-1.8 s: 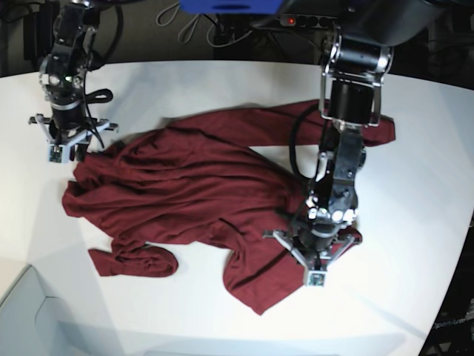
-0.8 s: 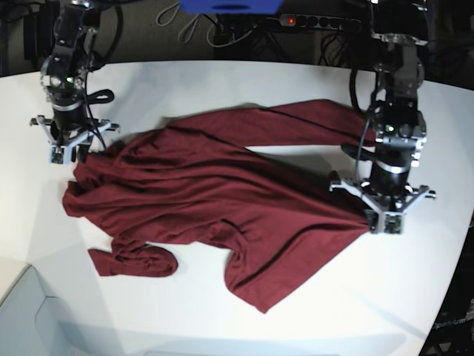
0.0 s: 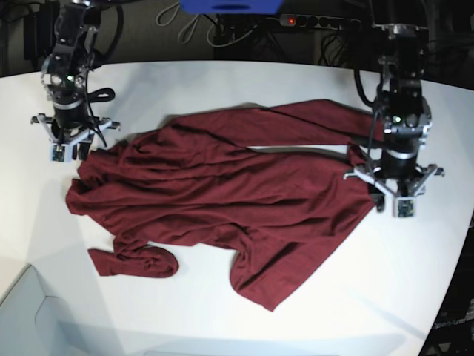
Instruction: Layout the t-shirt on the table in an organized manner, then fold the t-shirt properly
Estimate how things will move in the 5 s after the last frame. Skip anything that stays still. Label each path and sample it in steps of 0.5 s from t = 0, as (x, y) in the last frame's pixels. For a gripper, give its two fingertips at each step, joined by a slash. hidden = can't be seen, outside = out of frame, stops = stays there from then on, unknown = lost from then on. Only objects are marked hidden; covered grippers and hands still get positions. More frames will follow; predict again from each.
dark red long-sleeved t-shirt: (228, 191) (230, 191) (235, 192) (241, 193) (245, 193) (245, 191) (246, 189) (244, 183) (249, 182) (255, 179) (257, 175)
robot's left gripper: (388, 214)/(371, 213) (307, 267)/(286, 264) (301, 258)/(282, 255) (352, 249)/(333, 247) (371, 250)/(352, 248) (382, 279)/(362, 282) (366, 229)/(344, 230) (350, 225)/(329, 226) (366, 199)/(346, 198) (388, 220)/(366, 221) (349, 223)/(330, 224)
robot's right gripper: (84, 160)/(77, 159) (121, 149)/(114, 149) (126, 145)/(119, 146) (125, 152)/(118, 152) (95, 161)/(88, 161) (120, 173)/(112, 174) (142, 158)/(135, 159) (120, 114)/(112, 115) (117, 189)/(109, 190) (133, 181)/(125, 181) (133, 142)/(125, 144)

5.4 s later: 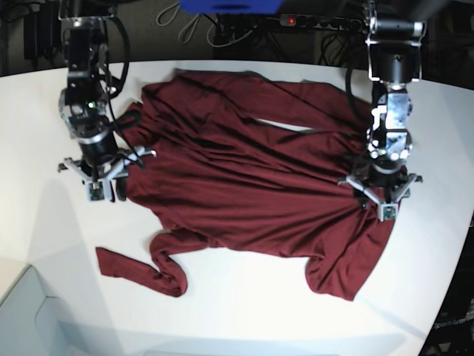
dark red long-sleeved t-shirt: (261, 175) (266, 170) (271, 165) (272, 162) (275, 162) (276, 161) (272, 157) (268, 153) stops
robot's left gripper: (380, 205)/(360, 205) (384, 221)/(362, 221) (306, 235)/(285, 232) (347, 213)/(327, 210) (363, 203)/(342, 201) (359, 233)/(338, 231) (358, 220)/(338, 219) (366, 206)/(346, 205) (381, 225)/(360, 226) (385, 234)/(363, 236) (384, 233)/(362, 235)
robot's right gripper: (124, 197)/(116, 198) (153, 176)/(146, 176) (137, 139)/(129, 140) (131, 209)/(123, 210) (178, 240)/(171, 242) (180, 186)/(173, 188) (146, 142)/(138, 144) (119, 143)/(112, 144) (133, 235)/(117, 236) (165, 259)/(139, 258) (196, 256)/(169, 258)

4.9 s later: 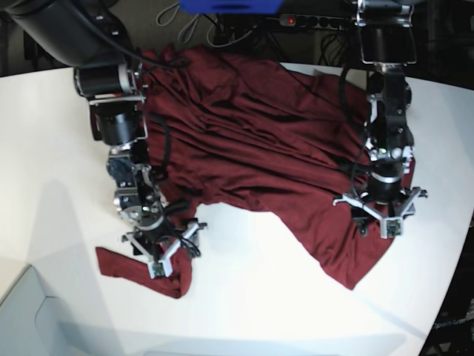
robot's left gripper: (384, 233)/(361, 234) (383, 228)/(361, 229) (383, 228)/(361, 229) (380, 237)/(358, 238) (379, 259)/(356, 261) (284, 308)/(259, 303) (239, 281)/(219, 272) (234, 248)/(217, 236) (294, 254)/(275, 248) (353, 262)/(334, 266) (307, 292)/(284, 290)
robot's right gripper: (192, 258)/(164, 261) (192, 255)/(165, 258) (181, 248)/(178, 249) (244, 226)/(242, 227) (273, 216)/(257, 226) (201, 218)/(179, 224) (83, 194)/(63, 190) (79, 174)/(59, 170) (73, 173)/(54, 168) (75, 168)/(56, 164) (76, 168)/(57, 164)

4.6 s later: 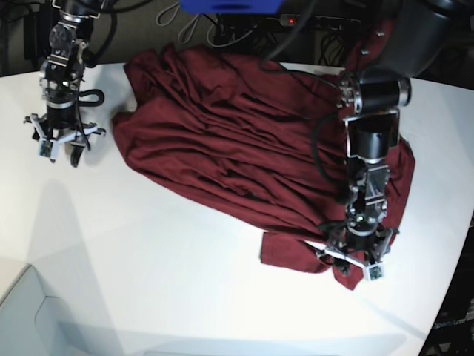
robot's left gripper: (362, 270)/(342, 275) (280, 281)/(258, 274) (284, 253)/(264, 246) (284, 258)/(282, 258) (306, 332)/(306, 332) (292, 280)/(270, 276) (283, 256)/(262, 250) (277, 247)/(271, 245) (288, 295)/(287, 295) (346, 316)/(344, 317) (366, 341)/(358, 341)
robot's right gripper: (75, 168)/(56, 163) (76, 168)/(57, 164) (76, 164)/(57, 160) (76, 164)/(57, 160) (77, 159)/(58, 154) (77, 156)/(58, 152) stops

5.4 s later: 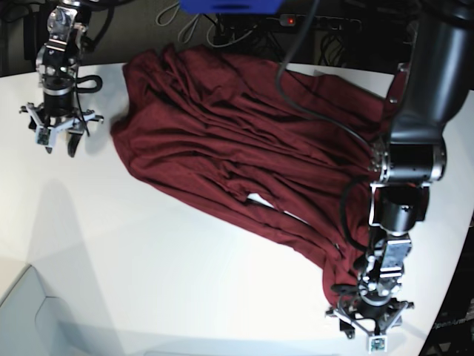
dark red long-sleeved t-shirt: (276, 156) (276, 156) (276, 158) (268, 163) (234, 179) (232, 179) (230, 179) (228, 179) (228, 179) (227, 181) (227, 186)
robot's left gripper: (371, 335)/(349, 337) (366, 279)/(343, 278) (371, 234)/(350, 233) (390, 232)/(369, 233) (381, 236)/(359, 238) (363, 264)/(341, 267) (378, 247)/(357, 250) (396, 244)/(375, 247) (390, 252)/(367, 256) (386, 195)/(364, 197) (392, 182)/(370, 184)
robot's right gripper: (73, 157)/(53, 154) (124, 186)/(103, 187) (167, 192)/(167, 192) (151, 219)/(151, 219) (94, 245)/(93, 245) (106, 221)/(105, 220) (102, 190)/(102, 190) (89, 199)/(88, 199) (115, 168)/(114, 168) (112, 161)/(112, 161) (90, 198)/(90, 198)

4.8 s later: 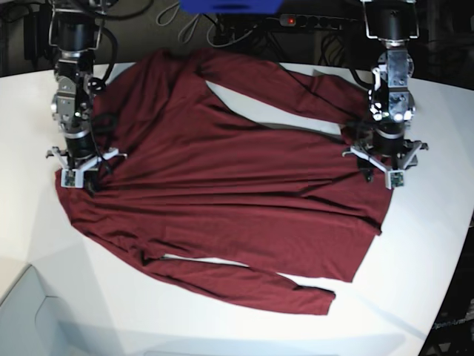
dark red long-sleeved t-shirt: (226, 184) (228, 190) (245, 191) (260, 190) (262, 190) (262, 190) (258, 189) (248, 188) (242, 186) (238, 185) (238, 185)
robot's left gripper: (389, 180)/(367, 181) (393, 185)/(372, 187) (417, 172)/(396, 176) (430, 156)/(409, 160) (434, 171)/(412, 175) (397, 248)/(374, 249) (364, 255)/(343, 256) (383, 244)/(362, 245) (375, 250)/(354, 252) (390, 265)/(368, 271) (394, 201)/(371, 203)
robot's right gripper: (96, 182)/(95, 182) (92, 214)/(91, 214) (119, 228)/(118, 228) (146, 239)/(145, 239) (128, 272)/(127, 272) (141, 197)/(140, 197) (131, 190)/(130, 190) (106, 180)/(105, 180) (92, 164)/(91, 164) (99, 170)/(98, 170) (134, 162)/(133, 162)

